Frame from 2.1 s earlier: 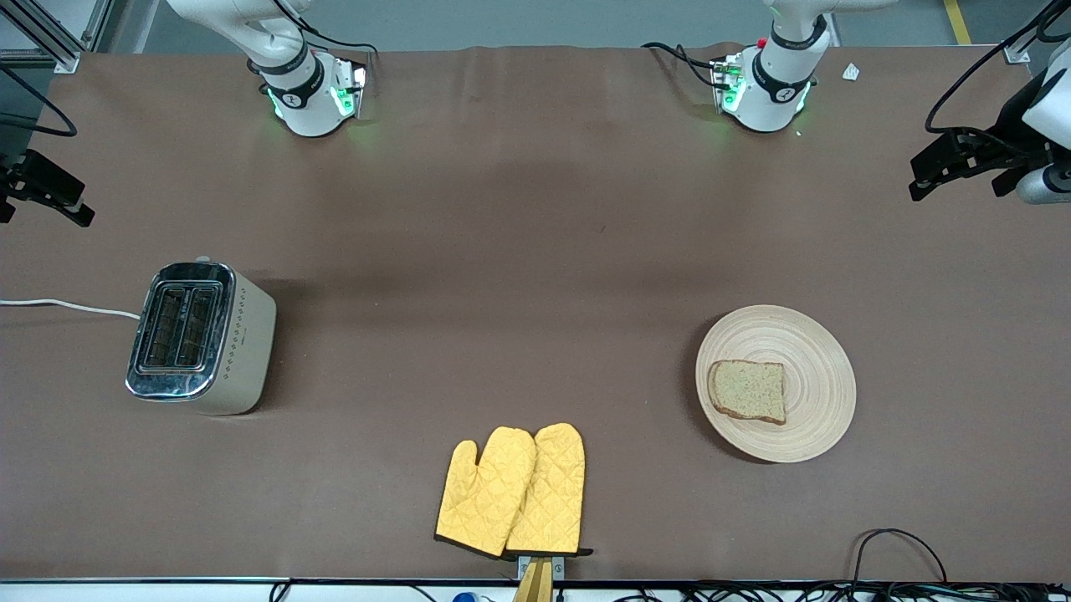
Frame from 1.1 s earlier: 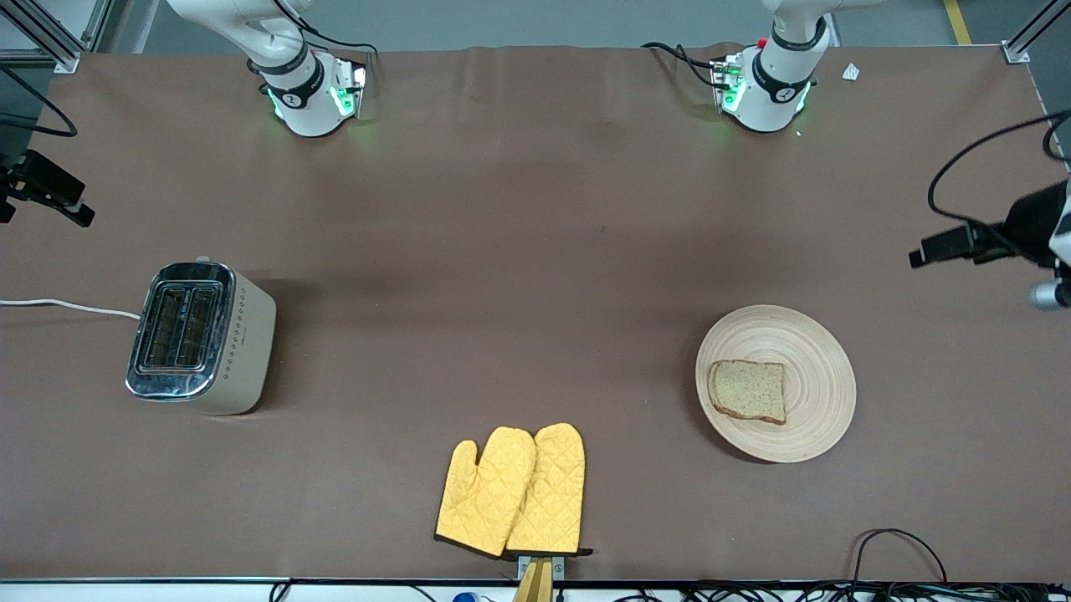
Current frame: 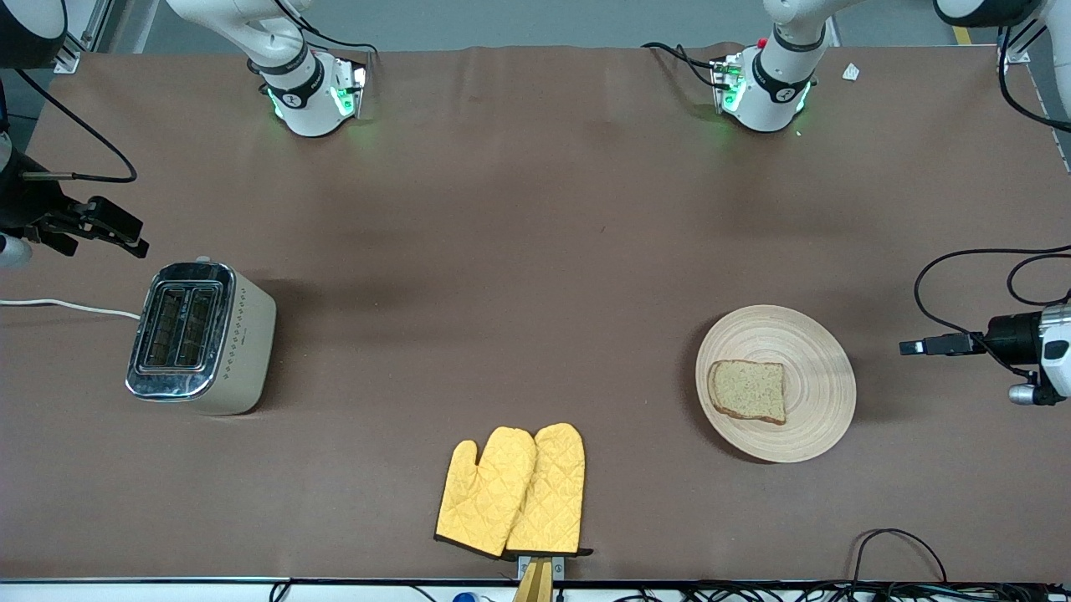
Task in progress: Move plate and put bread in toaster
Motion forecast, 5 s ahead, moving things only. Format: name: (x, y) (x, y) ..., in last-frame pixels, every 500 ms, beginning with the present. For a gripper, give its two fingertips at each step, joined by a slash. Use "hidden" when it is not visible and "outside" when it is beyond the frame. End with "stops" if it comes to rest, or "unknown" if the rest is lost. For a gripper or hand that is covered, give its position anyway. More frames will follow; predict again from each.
round wooden plate: (775, 383) (775, 383) (775, 383) (775, 383) (775, 383) (772, 380) (746, 369) (663, 341) (582, 347) (501, 357) (474, 356)
slice of bread: (748, 391) (748, 391) (748, 391) (748, 391) (748, 391) (743, 385) (717, 368) (636, 334) (556, 341) (476, 354) (449, 357)
robot's left gripper: (903, 349)/(926, 347) (876, 360)/(888, 364) (854, 368)/(860, 374) (839, 372)/(842, 377) (839, 375)/(840, 377) (840, 377)/(840, 379) (824, 373)/(824, 374) (739, 360)/(740, 361) (638, 358)/(639, 360) (566, 362)/(568, 363) (537, 354)/(540, 355)
robot's right gripper: (77, 250)/(143, 252) (84, 250)/(149, 252) (81, 251)/(146, 254) (68, 230)/(134, 232) (59, 212)/(125, 215) (72, 214)/(138, 217) (96, 217)/(158, 218) (115, 213)/(177, 217) (184, 245)/(241, 250) (265, 283)/(317, 291) (342, 312)/(389, 320)

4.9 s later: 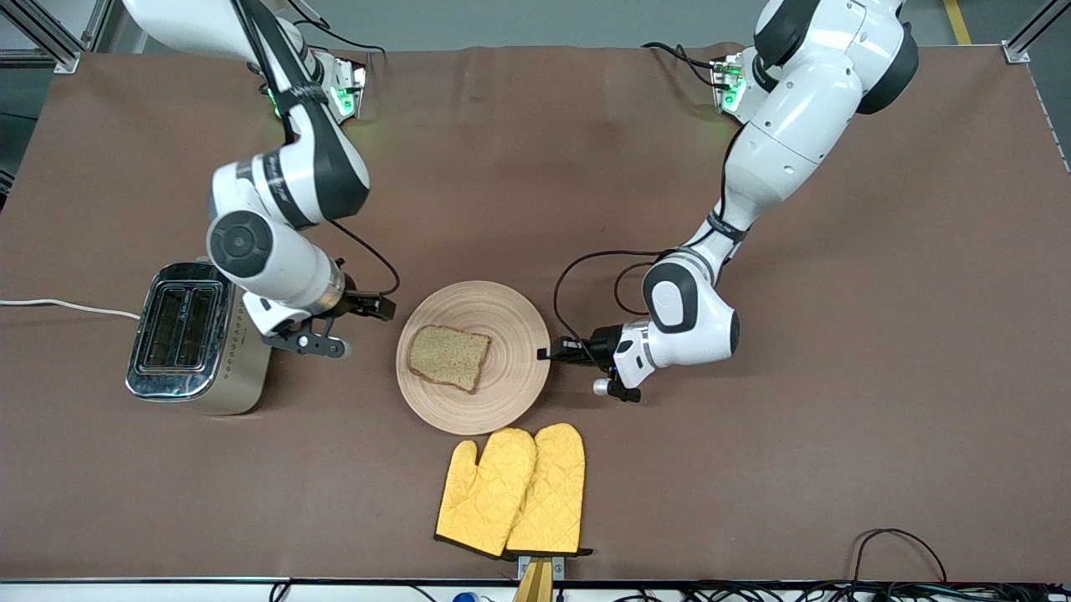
slice of bread: (449, 358) (449, 356) (449, 356) (449, 356) (449, 356) (449, 356) (450, 357) (452, 358) (442, 355) (382, 337) (260, 306)
robot's left gripper: (538, 355)/(540, 356) (538, 350)/(549, 353) (582, 374)/(607, 376) (666, 355)/(710, 354) (787, 292)/(847, 286) (880, 227)/(946, 214) stops
robot's right gripper: (337, 307)/(385, 316) (351, 337)/(397, 346) (376, 349)/(410, 357) (400, 347)/(427, 353) (402, 344)/(427, 351) (403, 345)/(427, 351) (408, 345)/(427, 350) (415, 346)/(421, 348) (415, 345)/(417, 346) (355, 315)/(357, 316) (228, 281)/(230, 282)

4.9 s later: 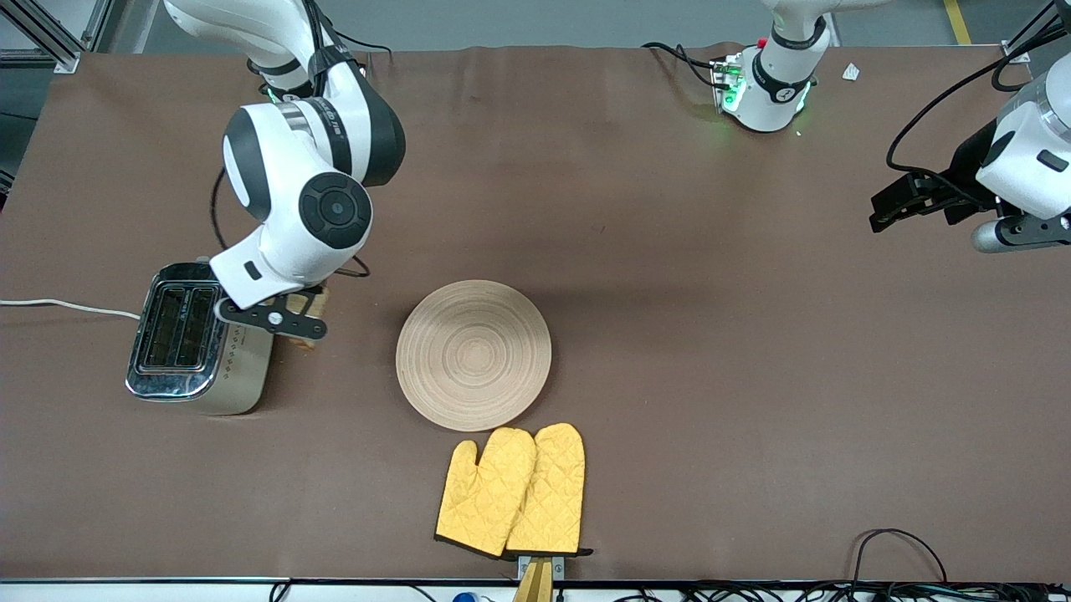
slice of bread: (298, 313) (162, 290) (163, 299) (167, 310) (174, 319) (179, 327) (182, 331) stops
robot's left gripper: (875, 226)/(943, 219) (875, 226)/(943, 219) (873, 225)/(941, 219) (874, 226)/(942, 219) (874, 226)/(942, 219) (876, 225)/(945, 220) (881, 225)/(951, 222) (895, 226)/(967, 224) (880, 224)/(953, 223) (876, 215)/(948, 215) (884, 214)/(957, 214)
robot's right gripper: (266, 285)/(268, 286) (140, 281)/(143, 281) (126, 295)/(128, 295) (144, 310)/(146, 310) (146, 324)/(150, 324) (125, 324)/(175, 330) (128, 289)/(203, 306) (38, 245)/(115, 260) (8, 229)/(85, 238) (10, 235)/(86, 241) outside/(69, 241)

